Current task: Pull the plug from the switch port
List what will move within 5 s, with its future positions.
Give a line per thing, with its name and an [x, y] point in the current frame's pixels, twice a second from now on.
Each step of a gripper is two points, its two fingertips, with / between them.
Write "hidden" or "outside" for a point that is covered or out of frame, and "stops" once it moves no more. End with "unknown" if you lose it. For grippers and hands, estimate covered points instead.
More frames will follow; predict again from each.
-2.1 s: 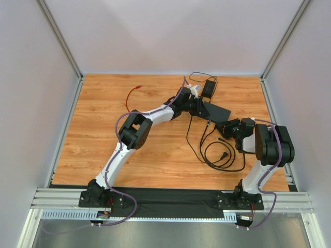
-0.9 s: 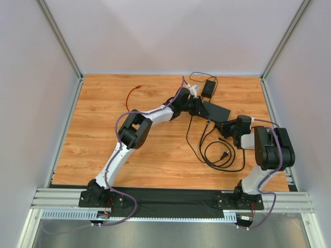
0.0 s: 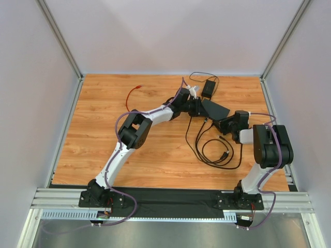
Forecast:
coiled black network cable: [215, 148] [214, 149] [213, 150] [220, 128] [201, 113] [175, 102] [146, 105] [136, 109] stops
robot's left gripper: [207, 115]/[208, 115] [206, 117]/[207, 117] [195, 115]/[197, 116] [170, 100]/[173, 100] [154, 104]/[158, 103] [124, 94]/[128, 93] [114, 98]/[119, 95] [128, 99]/[133, 98] [174, 97]/[176, 97] [194, 107]/[195, 107] [196, 109]/[196, 109]
robot's right gripper: [213, 122]/[214, 123] [209, 127]/[209, 128] [214, 123]/[214, 124] [233, 96]/[234, 97] [252, 58]/[253, 58] [191, 52]/[191, 52] [148, 73]/[150, 75] [158, 85]/[165, 90] [213, 104]/[218, 108] [218, 119]/[218, 119] [216, 120]/[216, 120]

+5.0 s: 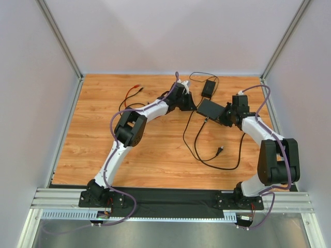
robot's left gripper: [196, 109]/[196, 109] [200, 119]/[201, 119] [197, 114]/[198, 114] [204, 109]/[207, 110] stops
robot's right gripper: [216, 120]/[216, 120] [215, 124]/[216, 125] [212, 124]/[214, 128] [209, 121]/[211, 125] [207, 119]/[208, 123] [209, 118]/[210, 122] [210, 117]/[211, 121] [209, 118]/[210, 120] [209, 118]/[210, 120] [209, 119]/[209, 120] [207, 122]/[207, 123]

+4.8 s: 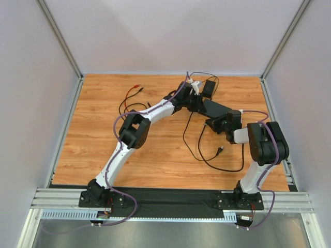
thick black network cable: [242, 148] [243, 149] [242, 145] [241, 140] [240, 139] [239, 138] [218, 132] [192, 130] [186, 128] stops
black power adapter with cord: [203, 107] [203, 107] [203, 107] [203, 107] [203, 107] [203, 107] [201, 106] [196, 103] stops
robot's left gripper: [204, 111]/[206, 111] [189, 109]/[192, 110] [186, 109]/[190, 110] [199, 111]/[201, 113] [200, 114]/[202, 115] [199, 115]/[199, 115] [172, 104]/[172, 104] [137, 103]/[137, 103] stops
robot's right gripper: [207, 121]/[208, 122] [208, 124]/[209, 125] [206, 106]/[206, 107] [205, 96]/[206, 97] [205, 96]/[206, 97] [204, 95]/[205, 96] [206, 100]/[211, 104] [210, 102]/[217, 107] [216, 114]/[225, 119] [222, 111]/[234, 116] [222, 113]/[235, 117]

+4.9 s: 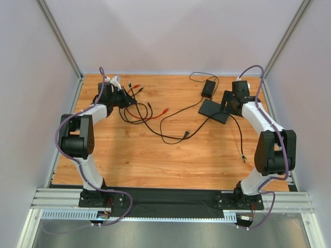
black network switch: [215, 111] [215, 111] [215, 111] [215, 111] [215, 111] [215, 111] [214, 112] [212, 113] [209, 115] stops
thick black network cable: [186, 127] [176, 130] [151, 134] [134, 136] [130, 136] stops
robot's left gripper: [136, 101]/[136, 101] [135, 98]/[135, 98] [133, 90]/[133, 90] [126, 97]/[132, 96] [131, 97]/[137, 96] [149, 99]/[154, 99] [193, 109]/[193, 109] [200, 114]/[200, 114] [198, 114]/[198, 114] [192, 115]/[192, 115] [206, 110]/[206, 110]
robot's right gripper: [223, 110]/[236, 114] [219, 124]/[219, 124] [179, 139]/[179, 139] [156, 126]/[163, 128] [194, 104]/[203, 110] [217, 93]/[225, 100] [222, 99]/[229, 106] [220, 103]/[225, 110] [213, 113]/[218, 120] [214, 112]/[218, 119] [222, 107]/[223, 113]

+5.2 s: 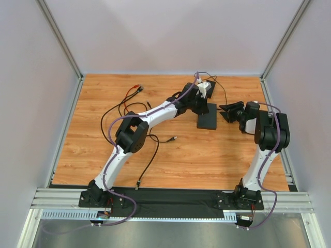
black network switch: [207, 116] [207, 116] [207, 116] [207, 116] [207, 116] [207, 116] [207, 116] [208, 115] [208, 116] [204, 120] [200, 124]
robot's left gripper: [208, 111]/[208, 111] [207, 114]/[208, 114] [207, 114]/[207, 114] [206, 114]/[206, 114] [206, 113]/[206, 113] [205, 112]/[205, 112] [204, 111]/[204, 111] [205, 111]/[205, 111] [206, 113]/[208, 114] [205, 108]/[210, 111] [201, 104]/[207, 108]
robot's right gripper: [220, 106]/[221, 111] [220, 107]/[220, 112] [220, 108]/[220, 112] [219, 108]/[219, 111] [218, 109]/[218, 109] [219, 108]/[219, 108] [220, 110]/[220, 110] [220, 109]/[220, 109] [217, 107]/[217, 107] [213, 110]/[213, 110] [208, 112]/[208, 112]

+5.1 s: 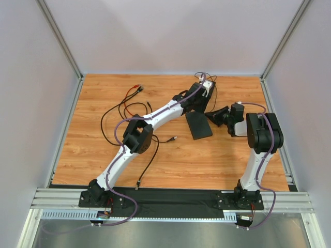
black network switch: [199, 125] [197, 128] [197, 128] [198, 127] [203, 124] [210, 120] stops
robot's left gripper: [199, 106]/[205, 109] [196, 109]/[202, 112] [197, 110]/[201, 111] [198, 111]/[201, 113] [199, 110]/[202, 111] [199, 110]/[202, 111] [197, 112]/[201, 114] [187, 111]/[193, 113] [163, 102]/[169, 103] stops
robot's right gripper: [206, 114]/[206, 114] [204, 116]/[204, 116] [204, 116]/[204, 116] [204, 115]/[204, 115] [206, 113]/[206, 113] [217, 104]/[217, 104] [217, 110]/[217, 110] [222, 99]/[222, 99] [187, 101]/[187, 101] [177, 107]/[181, 110] [186, 107]/[195, 110]

